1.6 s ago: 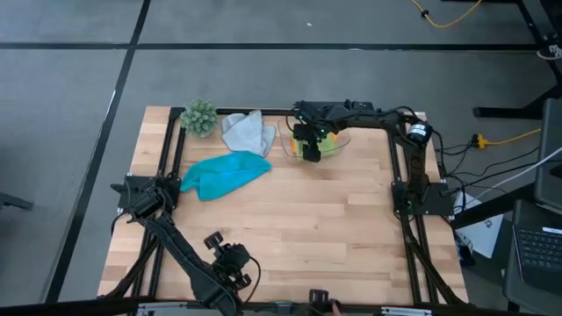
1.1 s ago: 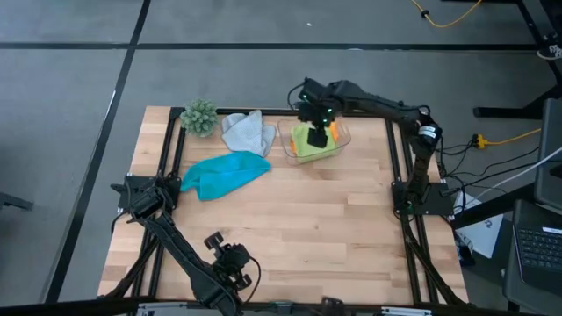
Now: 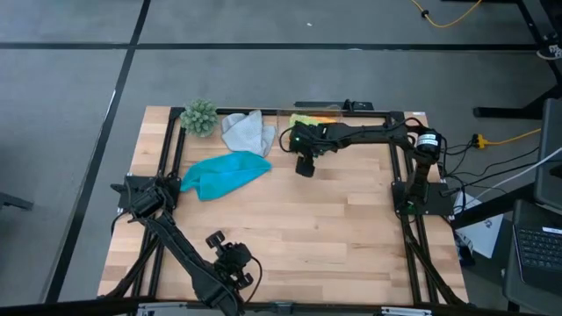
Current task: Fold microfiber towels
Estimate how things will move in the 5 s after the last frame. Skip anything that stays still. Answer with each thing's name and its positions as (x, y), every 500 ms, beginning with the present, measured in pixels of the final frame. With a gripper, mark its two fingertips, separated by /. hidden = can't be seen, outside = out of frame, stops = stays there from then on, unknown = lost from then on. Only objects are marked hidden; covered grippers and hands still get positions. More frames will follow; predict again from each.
teal microfiber towel: (225, 174) (225, 174) (225, 174) (225, 174) (225, 174) (225, 174) (225, 174) (225, 174) (226, 174) (239, 177) (269, 184)
robot's left gripper: (239, 244)/(242, 248) (239, 244)/(242, 248) (239, 244)/(242, 248) (233, 230)/(236, 233) (226, 195)/(227, 198) (235, 200)/(235, 201) stops
robot's right gripper: (299, 160)/(302, 149) (306, 150)/(310, 139) (305, 156)/(308, 144) (320, 160)/(322, 148) (324, 170)/(328, 158) (304, 181)/(304, 169) (276, 178)/(275, 165) (269, 175)/(267, 163) (272, 171)/(271, 170) (292, 183)/(292, 183) (320, 204)/(320, 204)

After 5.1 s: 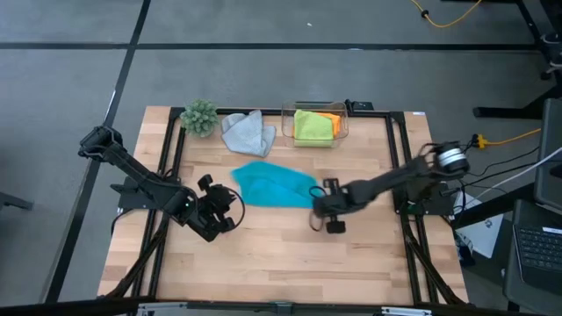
teal microfiber towel: (276, 186) (280, 190) (285, 194) (290, 197) (290, 197) (290, 197) (290, 197) (290, 197) (290, 195) (288, 205) (286, 215)
robot's left gripper: (235, 197)/(236, 198) (253, 194)/(254, 198) (263, 185)/(266, 190) (267, 184)/(270, 188) (267, 190)/(270, 193) (274, 195)/(277, 199) (275, 192)/(277, 196) (278, 192)/(280, 195) (281, 195)/(281, 195) (266, 210)/(266, 210) (262, 208)/(262, 208)
robot's right gripper: (323, 208)/(323, 208) (324, 221)/(324, 221) (328, 228)/(328, 228) (330, 228)/(330, 227) (330, 228)/(330, 228) (330, 228)/(330, 228) (330, 228)/(330, 228) (330, 228)/(330, 228) (328, 218)/(328, 218) (333, 222)/(333, 221) (330, 191)/(330, 191)

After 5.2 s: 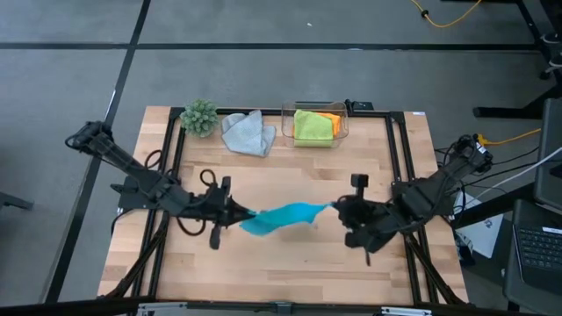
teal microfiber towel: (284, 217) (289, 218) (294, 219) (294, 213) (294, 219) (293, 229) (295, 220) (296, 212) (296, 214) stops
robot's left gripper: (256, 215)/(256, 215) (252, 227)/(252, 227) (269, 207)/(269, 207) (269, 183)/(269, 183) (268, 194)/(268, 194) (263, 228)/(263, 228) (266, 218)/(266, 218) (268, 189)/(268, 189) (269, 188)/(269, 188) (269, 199)/(269, 199) (269, 213)/(269, 213)
robot's right gripper: (332, 205)/(332, 205) (342, 223)/(342, 223) (335, 195)/(335, 195) (327, 181)/(327, 181) (323, 201)/(324, 200) (330, 231)/(330, 231) (331, 211)/(331, 211) (330, 175)/(330, 175) (333, 177)/(333, 177) (329, 193)/(329, 192) (327, 206)/(327, 206)

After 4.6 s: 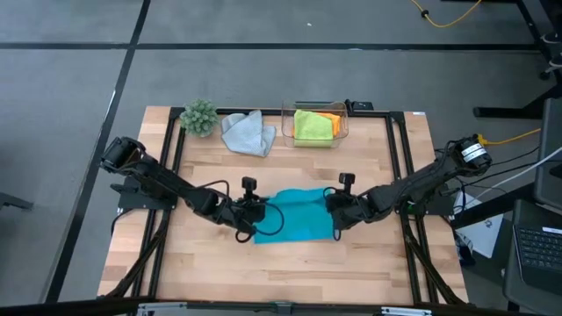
teal microfiber towel: (296, 216) (295, 218) (294, 221) (293, 222) stops
robot's left gripper: (269, 200)/(269, 200) (269, 216)/(269, 216) (269, 227)/(269, 227) (268, 232)/(268, 232) (265, 240)/(265, 240) (263, 239)/(263, 239) (262, 237)/(260, 243) (262, 235)/(261, 241) (267, 213)/(268, 220) (269, 193)/(271, 198) (268, 190)/(270, 195)
robot's right gripper: (329, 196)/(329, 196) (327, 209)/(327, 209) (329, 219)/(329, 219) (329, 228)/(329, 228) (332, 236)/(332, 235) (333, 241)/(332, 238) (333, 243)/(332, 237) (333, 249)/(332, 244) (324, 230)/(323, 224) (320, 220)/(320, 215) (320, 215)/(320, 210)

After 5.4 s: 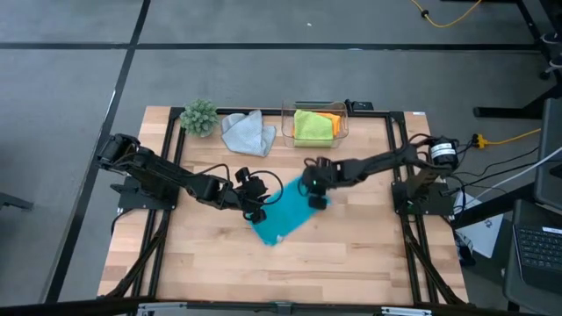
teal microfiber towel: (288, 210) (287, 210) (289, 212) (291, 213) (301, 219) (305, 219) stops
robot's left gripper: (268, 190)/(270, 195) (268, 191)/(270, 196) (266, 178)/(269, 183) (264, 181)/(267, 186) (264, 183)/(266, 188) (264, 206)/(265, 212) (263, 213)/(263, 219) (263, 213)/(263, 219) (265, 207)/(265, 213) (269, 204)/(270, 214) (278, 213)/(277, 224)
robot's right gripper: (309, 188)/(310, 183) (290, 176)/(291, 172) (277, 216)/(277, 211) (269, 236)/(269, 231) (303, 255)/(302, 250) (315, 245)/(315, 239) (317, 258)/(317, 252) (315, 262)/(316, 256) (316, 267)/(317, 261) (311, 264)/(314, 251) (311, 265)/(314, 251)

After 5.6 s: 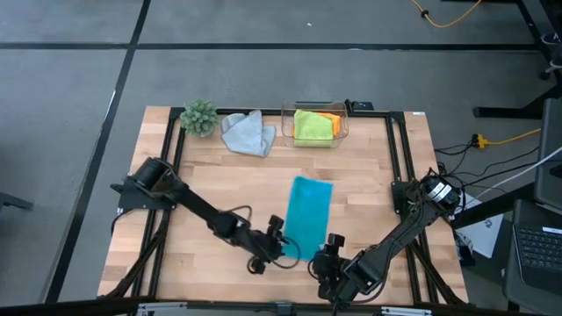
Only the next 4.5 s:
teal microfiber towel: (306, 219) (306, 219) (306, 219) (306, 219) (306, 219) (306, 218) (306, 217) (300, 230) (293, 233) (293, 230)
robot's left gripper: (289, 244)/(285, 253) (286, 247)/(281, 256) (283, 251)/(278, 260) (285, 246)/(280, 255) (285, 247)/(280, 256) (286, 247)/(283, 253) (287, 243)/(287, 243) (285, 256)/(285, 256) (281, 255)/(281, 255) (282, 231)/(282, 231)
robot's right gripper: (313, 268)/(316, 254) (319, 271)/(321, 256) (319, 267)/(321, 253) (314, 267)/(315, 254) (314, 266)/(314, 254) (315, 257)/(315, 255) (313, 255)/(313, 255) (307, 264)/(307, 263) (310, 250)/(310, 249) (306, 231)/(306, 231)

